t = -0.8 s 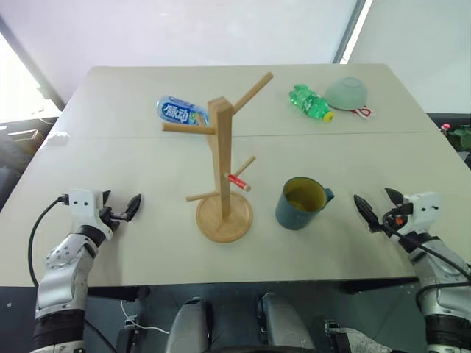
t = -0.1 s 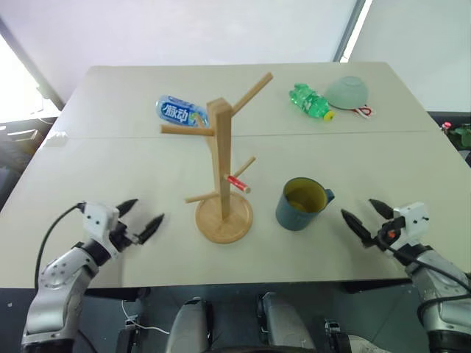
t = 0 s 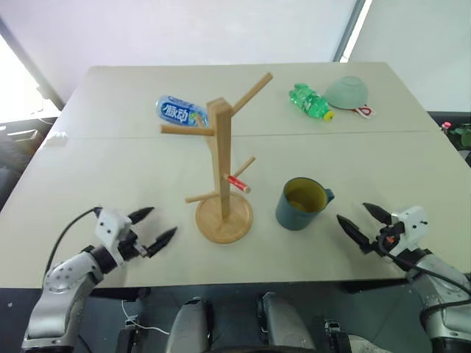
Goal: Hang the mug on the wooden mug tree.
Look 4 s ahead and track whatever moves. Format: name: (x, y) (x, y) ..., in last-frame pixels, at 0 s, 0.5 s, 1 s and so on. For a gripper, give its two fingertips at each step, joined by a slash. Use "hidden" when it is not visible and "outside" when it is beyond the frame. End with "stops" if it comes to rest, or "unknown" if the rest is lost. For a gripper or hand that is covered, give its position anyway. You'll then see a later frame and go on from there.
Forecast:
blue mug with olive-green interior: (302, 203) (302, 203) (302, 203) (304, 203) (289, 213) (255, 219) (237, 220) (230, 220) (223, 227)
left gripper: (155, 207)/(177, 227) (190, 216)/(206, 247) (203, 219)/(217, 253) (203, 215)/(217, 248) (200, 209)/(214, 243) (194, 202)/(207, 237) (192, 196)/(202, 232) (191, 187)/(200, 226) (190, 181)/(197, 221)
right gripper: (336, 215)/(363, 203) (325, 206)/(351, 191) (316, 202)/(338, 185) (317, 197)/(328, 188) (304, 195)/(307, 190) (270, 192)/(273, 187) (250, 188)/(255, 178) (241, 189)/(249, 167) (234, 197)/(247, 154)

